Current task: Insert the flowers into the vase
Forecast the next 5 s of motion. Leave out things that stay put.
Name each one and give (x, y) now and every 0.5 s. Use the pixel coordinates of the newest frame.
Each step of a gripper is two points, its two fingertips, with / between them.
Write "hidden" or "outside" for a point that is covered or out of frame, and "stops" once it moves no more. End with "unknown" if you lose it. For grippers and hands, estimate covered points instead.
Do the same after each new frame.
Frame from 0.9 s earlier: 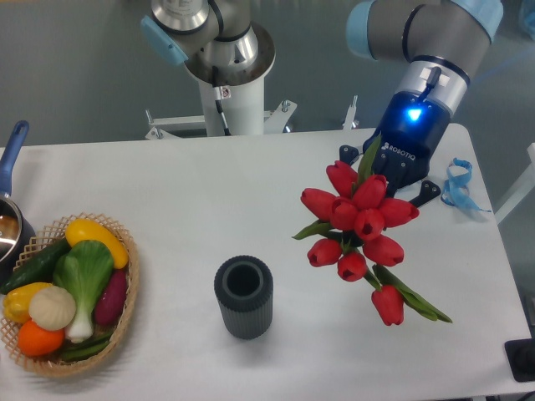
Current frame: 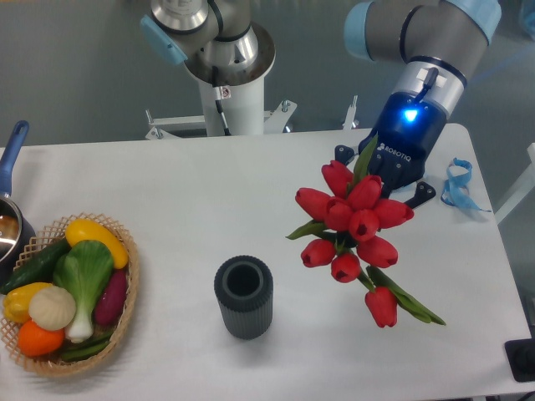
red tulip bouquet: (357, 231) (312, 214) (267, 197) (233, 217) (237, 233) (254, 255) (253, 271) (264, 268) (275, 263) (258, 247) (258, 252)
dark gray ribbed vase: (244, 297) (244, 297) (244, 297) (244, 297) (244, 297) (244, 297) (244, 297) (252, 292) (260, 285) (267, 277) (267, 277)
gripper: (355, 239)/(345, 233) (328, 235)/(318, 229) (265, 215)/(257, 207) (232, 237)/(225, 229) (233, 248)/(227, 240) (253, 268)/(246, 260) (251, 283)/(244, 273) (281, 298)/(243, 255) (313, 285)/(270, 249) (319, 262)/(276, 230) (334, 252)/(290, 223)

